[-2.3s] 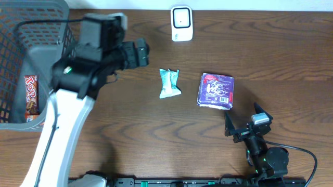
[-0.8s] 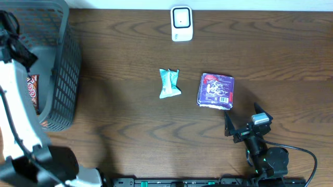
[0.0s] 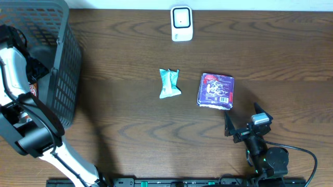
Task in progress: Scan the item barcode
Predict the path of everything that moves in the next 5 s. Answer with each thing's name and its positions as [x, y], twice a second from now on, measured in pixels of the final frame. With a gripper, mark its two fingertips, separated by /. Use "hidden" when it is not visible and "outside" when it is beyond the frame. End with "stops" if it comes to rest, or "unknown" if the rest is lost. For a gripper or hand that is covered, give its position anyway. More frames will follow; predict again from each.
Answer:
red candy bar: [32, 96] [32, 96] [32, 96] [37, 89] [53, 60] [68, 31] [111, 25] [159, 56] [180, 70] [187, 70] [189, 70]
robot's left gripper: [20, 90]/[40, 77] [22, 90]/[41, 78] [35, 91]/[47, 85] [49, 85]/[50, 85] [17, 48]/[18, 48] [15, 3]/[16, 2] [111, 23]/[112, 22] [164, 54]/[165, 53] [167, 65]/[180, 59] [94, 27]/[109, 16] [6, 88]/[14, 75]

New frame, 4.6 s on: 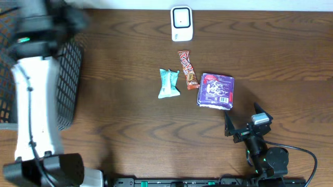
small orange packet: hidden [35, 120] hidden hidden hidden [31, 78] [40, 70] [30, 72] stops
robot's left gripper: [63, 29]/[77, 15] [9, 96]/[16, 83] [33, 115]/[41, 102] [36, 120]/[45, 105] [38, 119]/[41, 116] [41, 100]/[42, 100] outside [15, 28]/[26, 13] [4, 48]/[22, 32] [11, 69]/[30, 59] [23, 68]/[42, 60]

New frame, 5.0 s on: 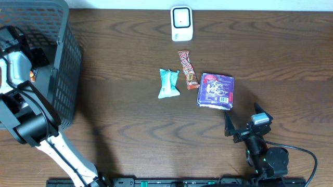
small orange packet: [30, 72] [30, 76] [32, 79] [35, 81] [33, 28] [93, 30] [174, 65] [180, 75] [184, 84] stops
robot's left gripper: [23, 68]/[42, 60] [28, 74]/[43, 69] [33, 78]/[34, 77] [35, 76]/[36, 76] outside/[0, 15] [123, 11]/[124, 11] [177, 66]/[178, 67] [170, 72]/[186, 72] [129, 78]/[154, 72] [116, 95]/[143, 90] [117, 91]/[143, 86]

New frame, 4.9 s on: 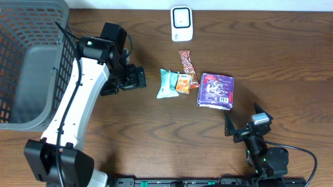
purple and red square pack: [216, 91] [216, 91] [216, 91] [216, 91] [216, 91] [216, 91] [216, 91] [216, 91] [216, 91] [216, 91] [252, 83]
robot's right gripper: [225, 111]/[252, 104] [225, 111]/[252, 104] [207, 130]/[222, 114] [208, 134]/[219, 114] [216, 112]/[237, 97] [228, 76]/[255, 72] [229, 77]/[251, 80] [228, 87]/[236, 91] [228, 88]/[236, 91] [229, 90]/[229, 90] [262, 74]/[262, 74]

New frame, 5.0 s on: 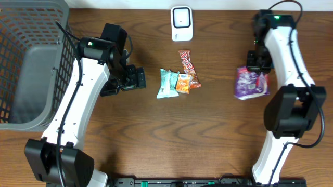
purple and red square pack: [252, 83] [238, 74] [220, 78] [219, 79] [216, 74] [205, 45] [193, 17] [228, 32] [274, 57] [296, 70] [297, 71]
robot's right gripper: [262, 74]/[262, 74] [242, 66]/[242, 66] [192, 72]/[213, 70] [222, 54]/[248, 55] [223, 76]/[234, 77] [222, 68]/[223, 68] [204, 16]/[206, 17] [195, 16]/[196, 17] [282, 51]/[285, 53] [298, 55]/[311, 72] [272, 58]/[272, 58]

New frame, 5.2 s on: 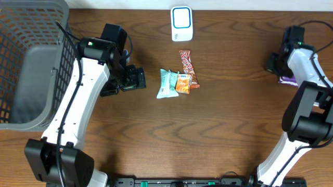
red candy bar: [189, 70] [189, 70] [189, 70] [189, 70] [188, 66] [187, 44] [189, 16] [211, 25] [286, 54] [291, 83] [298, 89]
purple and red square pack: [297, 71] [308, 72] [311, 72] [311, 72] [311, 72] [311, 72] [311, 72] [311, 72] [311, 72] [311, 72] [314, 76]
robot's right gripper: [276, 69]/[276, 69] [302, 60]/[309, 62] [211, 50]/[226, 53] [181, 67]/[194, 69] [191, 71]/[191, 71] [196, 32]/[196, 32] [182, 19]/[182, 19] [217, 23]/[217, 23] [288, 56]/[288, 56] [298, 87]/[303, 89] [293, 65]/[319, 75]

